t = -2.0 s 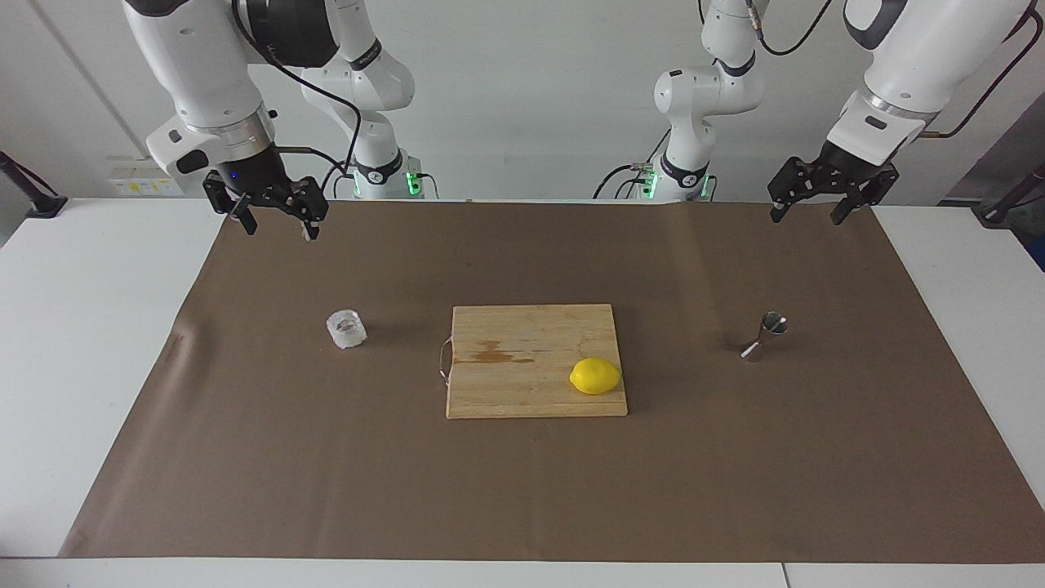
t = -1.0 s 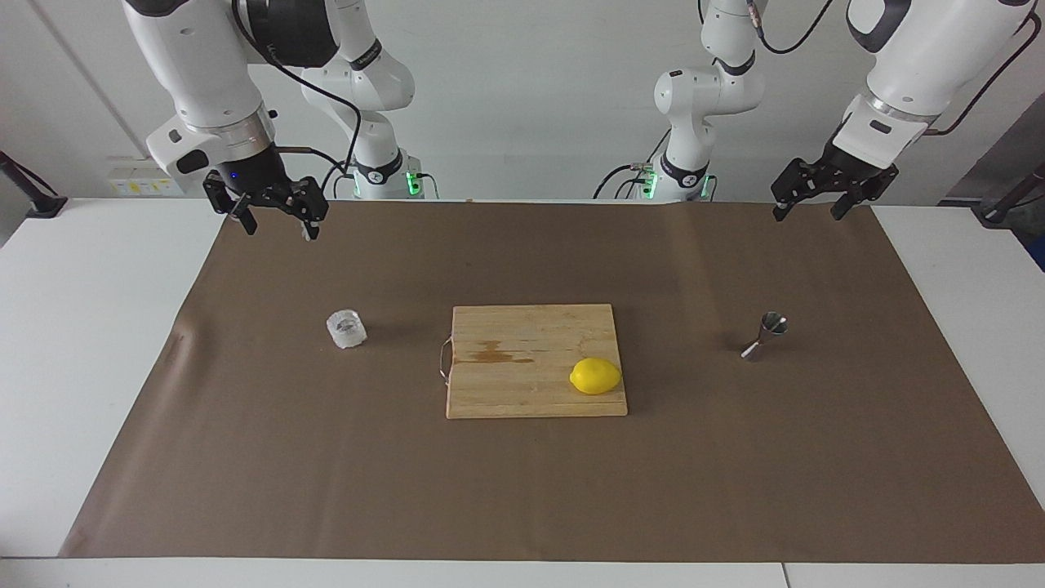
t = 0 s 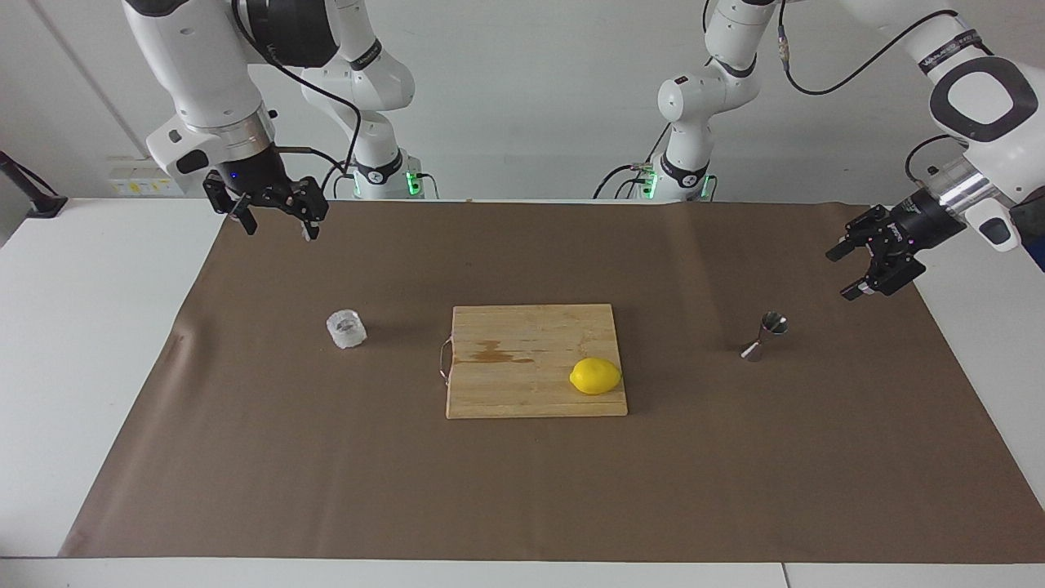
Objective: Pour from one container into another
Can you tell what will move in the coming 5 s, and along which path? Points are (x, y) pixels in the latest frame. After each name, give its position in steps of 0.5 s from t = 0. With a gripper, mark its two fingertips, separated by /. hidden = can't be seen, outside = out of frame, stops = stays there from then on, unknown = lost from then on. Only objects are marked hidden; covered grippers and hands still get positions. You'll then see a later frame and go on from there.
metal jigger: (764, 336) (764, 336) (764, 336) (764, 336) (764, 336) (764, 336) (764, 336) (764, 336) (765, 339) (747, 343) (688, 343)
robot's left gripper: (848, 293)/(834, 258) (826, 315)/(793, 276) (802, 321)/(765, 287) (797, 333)/(757, 302) (796, 343)/(754, 314) (799, 344)/(757, 315) (797, 344)/(757, 316) (789, 343)/(760, 323) (787, 343)/(764, 327) (773, 346)/(750, 327) (691, 354)/(669, 332)

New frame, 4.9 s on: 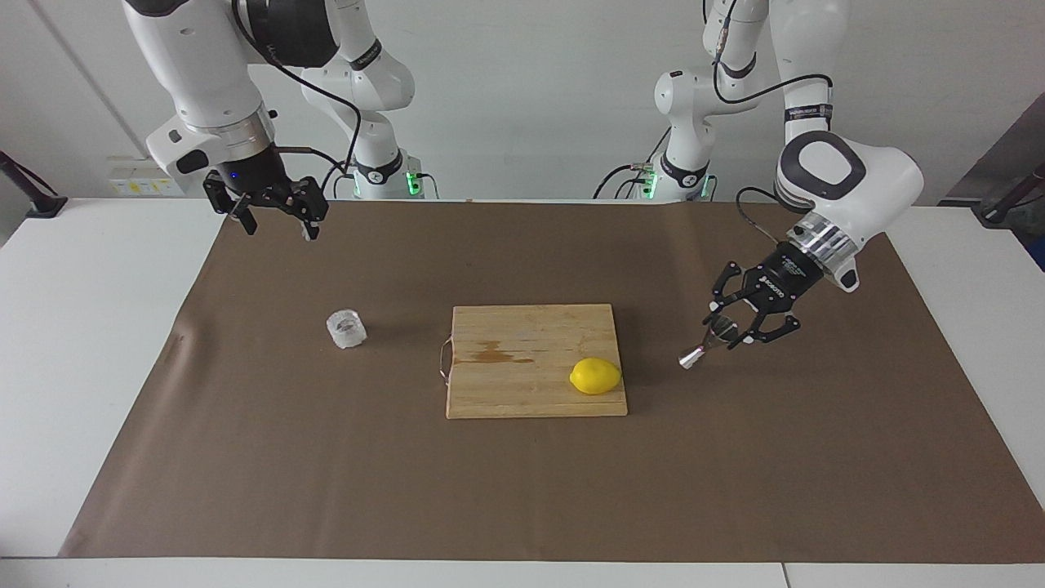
metal jigger: (709, 343) (627, 345) (508, 320) (488, 322) stops
robot's left gripper: (711, 351)/(689, 329) (620, 347)/(598, 324) (517, 317)/(501, 295) (488, 323)/(476, 303) (487, 327)/(475, 308) (484, 326)/(473, 307) (505, 329)/(485, 293) (571, 315)/(558, 275) (619, 327)/(625, 297) (694, 316)/(716, 294) (735, 303)/(780, 296)
robot's right gripper: (254, 227)/(312, 232) (254, 227)/(312, 232) (254, 227)/(312, 232) (254, 227)/(312, 232) (254, 227)/(312, 232) (254, 227)/(312, 232) (256, 225)/(314, 230) (264, 222)/(323, 223) (273, 268)/(327, 249) (284, 309)/(323, 277) (312, 338)/(333, 300)

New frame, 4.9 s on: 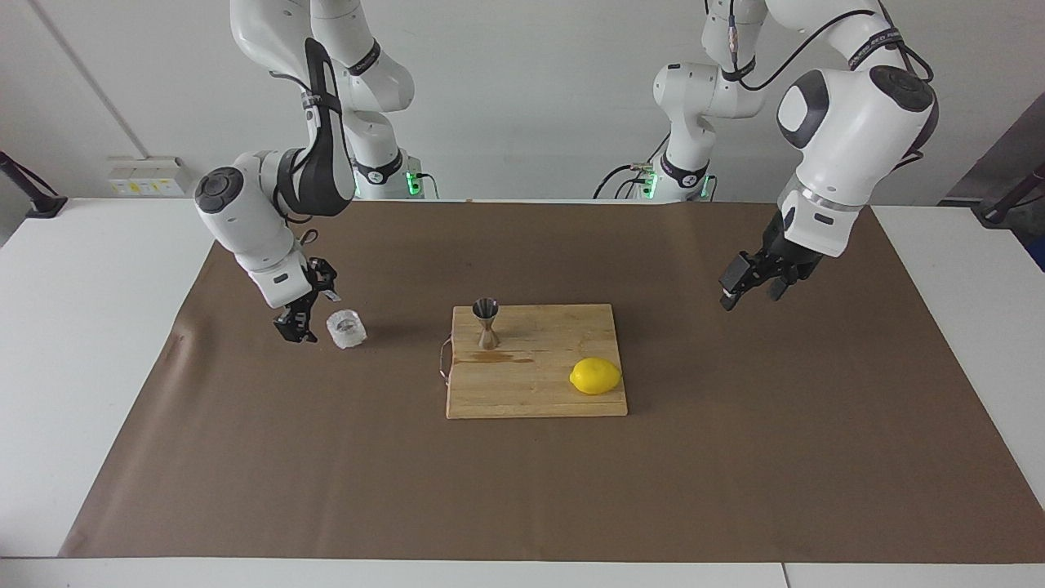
small clear glass cup: (346, 328) (346, 328) (346, 328) (349, 328) (376, 326) (402, 317) (429, 308) (449, 304) (454, 307) (454, 304) (459, 299)
robot's left gripper: (730, 305)/(773, 297) (785, 286)/(837, 289) (831, 254)/(887, 258) (806, 219)/(866, 224) (796, 222)/(853, 225) (797, 219)/(853, 221) (785, 216)/(841, 217) stops
robot's right gripper: (309, 337)/(331, 299) (331, 341)/(343, 303) (341, 349)/(351, 313) (348, 345)/(353, 325) (367, 345)/(374, 324) (398, 338)/(407, 317) (418, 326)/(429, 305) (441, 320)/(451, 300) (448, 326)/(455, 306) (445, 321)/(449, 302) (454, 317)/(454, 299)

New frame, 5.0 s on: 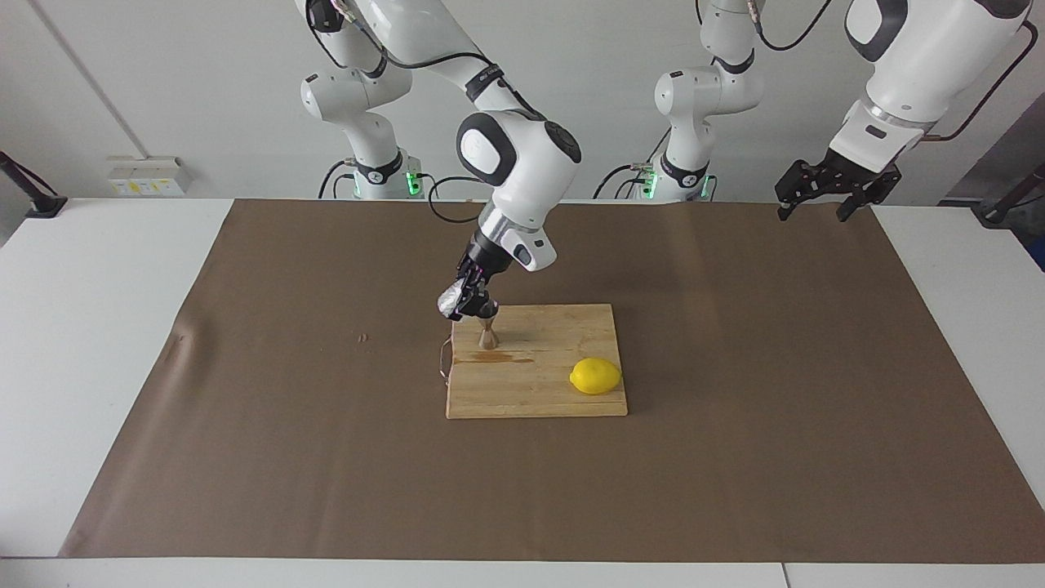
small clear glass cup: (459, 299) (458, 299) (460, 298) (461, 297) (452, 291) (425, 312) (397, 331) (382, 326) (362, 323) (345, 324) (339, 325)
robot's right gripper: (454, 317)/(454, 299) (452, 318)/(451, 300) (460, 317)/(455, 300) (457, 317)/(453, 300) (450, 310)/(448, 292) (431, 314)/(432, 294) (399, 344)/(401, 322) (382, 346)/(386, 325) (368, 339)/(371, 319) (343, 340)/(345, 320) (338, 345)/(341, 319)

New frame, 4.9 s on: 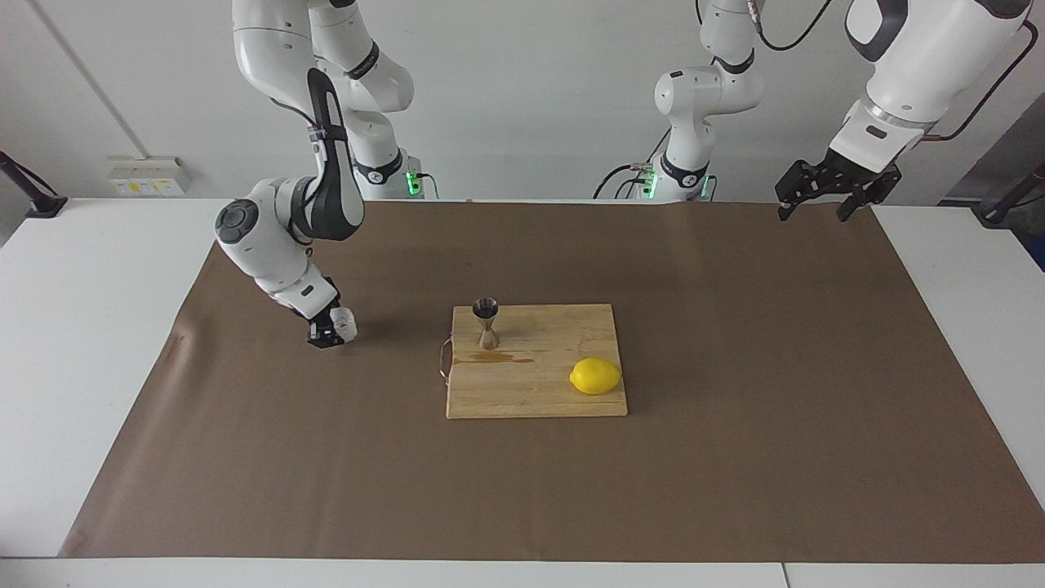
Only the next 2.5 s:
robot's right gripper: (338, 344)/(341, 320) (330, 349)/(337, 311) (318, 337)/(346, 298) (307, 302)/(359, 280) (289, 261)/(346, 258) (256, 224)/(316, 227)

